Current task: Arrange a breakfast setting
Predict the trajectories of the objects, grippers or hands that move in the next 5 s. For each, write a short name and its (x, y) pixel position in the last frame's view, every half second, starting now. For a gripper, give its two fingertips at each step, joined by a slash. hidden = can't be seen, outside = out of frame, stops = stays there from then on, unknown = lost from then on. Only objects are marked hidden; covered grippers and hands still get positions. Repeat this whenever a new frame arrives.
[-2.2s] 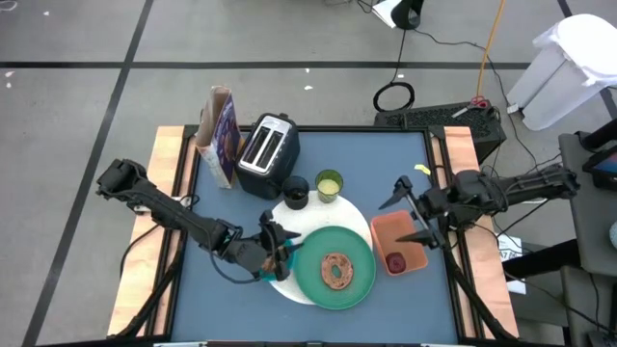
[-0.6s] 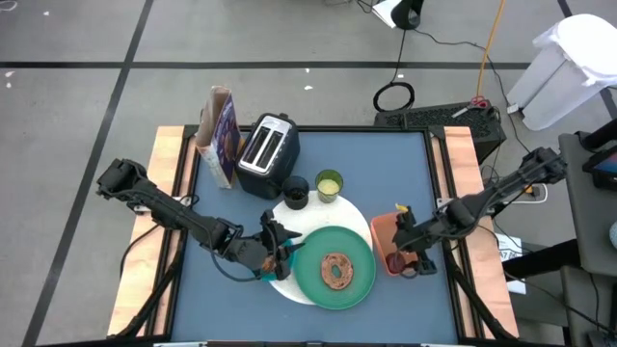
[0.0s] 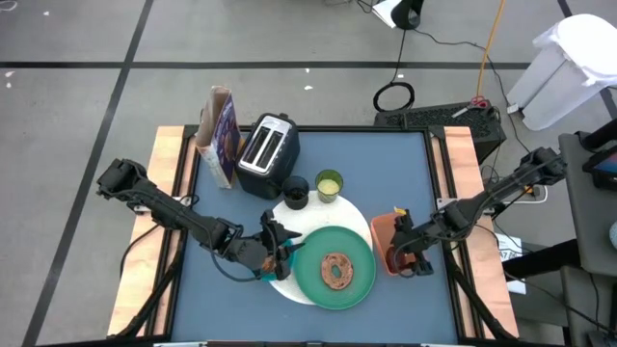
dark red apple: (395, 262) (395, 262) (395, 262) (395, 262) (395, 260) (395, 258) (395, 257) (394, 253) (391, 248) (386, 241) (380, 227)
robot's left gripper: (302, 235)/(305, 244) (302, 235)/(305, 244) (302, 235)/(305, 244) (302, 235)/(305, 244) (302, 235)/(305, 244) (302, 234)/(305, 243) (302, 234)/(305, 243) (302, 234)/(305, 243) (302, 234)/(305, 243) (310, 226)/(313, 236) (317, 216)/(320, 227)
robot's right gripper: (400, 268)/(392, 244) (395, 263)/(388, 238) (395, 263)/(388, 239) (394, 263)/(388, 239) (394, 262)/(390, 238) (393, 262)/(390, 239) (393, 260)/(391, 241) (393, 261)/(391, 242) (394, 257)/(390, 239) (389, 247)/(380, 229) (382, 232)/(373, 220)

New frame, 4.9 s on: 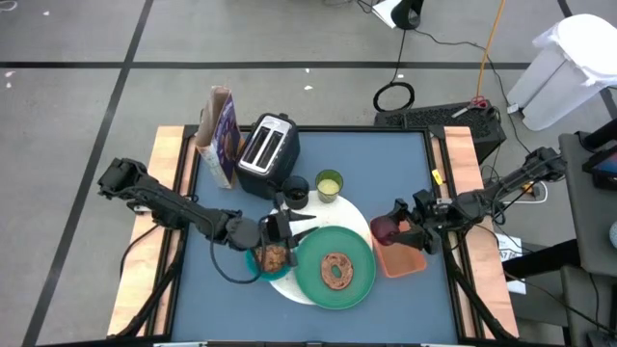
dark red apple: (384, 229) (365, 220) (356, 215) (348, 211) (342, 209) (332, 210) stops
robot's left gripper: (317, 217)/(319, 227) (316, 208)/(322, 233) (321, 207)/(327, 236) (330, 204)/(336, 232) (332, 198)/(338, 226) (331, 197)/(338, 225) (331, 197)/(338, 225) (331, 197)/(338, 224) (332, 199)/(337, 217) stops
robot's right gripper: (388, 237)/(377, 223) (368, 219)/(360, 213) (357, 212)/(350, 207) (350, 208)/(345, 207) (346, 206)/(342, 207) (334, 208)/(331, 208) stops

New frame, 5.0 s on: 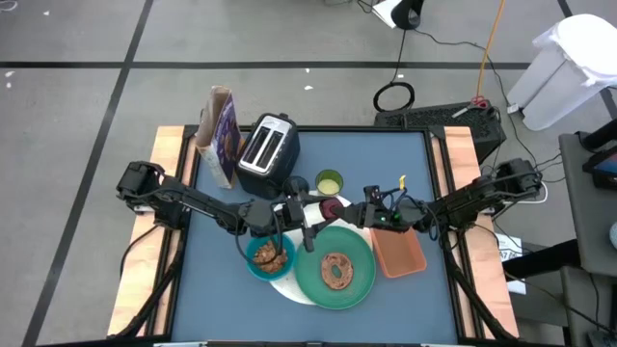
dark red apple: (331, 209) (331, 210) (331, 210) (331, 209) (332, 208) (332, 208) (332, 208) (332, 208) (333, 206) (344, 196) (365, 184)
robot's right gripper: (332, 207)/(328, 208) (331, 208)/(329, 206) (331, 220)/(329, 204) (339, 224)/(339, 197) (333, 225)/(334, 197) (331, 225)/(331, 198) (331, 221)/(331, 201) (331, 221)/(331, 201) (331, 217)/(332, 198) (341, 204)/(346, 186) (361, 193)/(368, 178)

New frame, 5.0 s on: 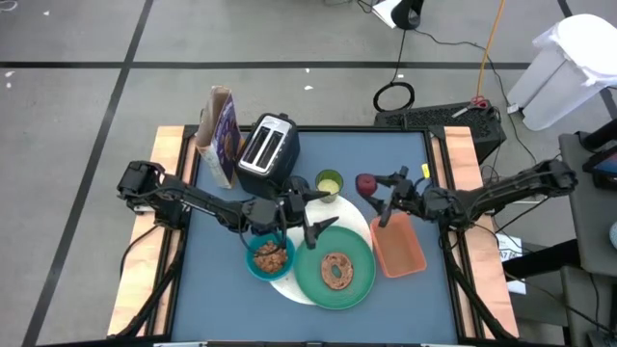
dark red apple: (365, 184) (367, 187) (365, 192) (362, 196) (358, 201) (357, 201) (358, 200) (354, 198) (353, 202) stops
robot's right gripper: (361, 193)/(368, 178) (364, 194)/(369, 180) (363, 202)/(363, 187) (365, 203)/(361, 189) (359, 209)/(353, 195) (360, 210)/(353, 196) (363, 207)/(354, 194) (357, 204)/(347, 191) (358, 209)/(347, 197) stops

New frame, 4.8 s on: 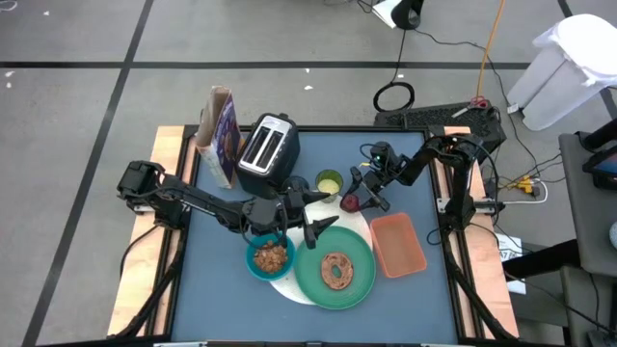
robot's right gripper: (354, 209)/(344, 197) (353, 209)/(344, 197) (353, 208)/(344, 196) (354, 209)/(343, 195) (354, 209)/(343, 195) (354, 206)/(343, 192) (354, 200)/(344, 186) (354, 200)/(344, 186) (349, 196)/(342, 180) (349, 192)/(343, 177) (347, 188)/(343, 175)

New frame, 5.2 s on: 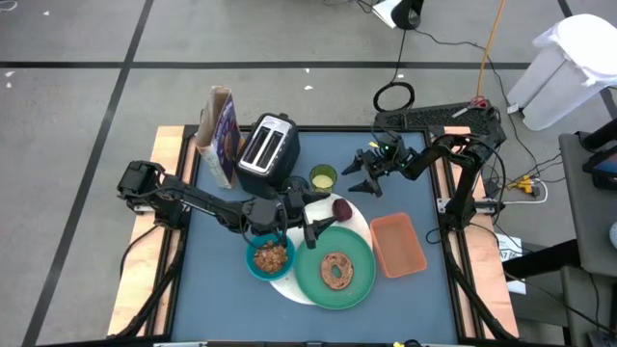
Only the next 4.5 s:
robot's right gripper: (347, 188)/(342, 174) (353, 186)/(344, 167) (367, 208)/(350, 188) (367, 219)/(348, 204) (350, 213)/(346, 191) (347, 225)/(343, 204) (340, 225)/(336, 204) (342, 218)/(339, 197) stops

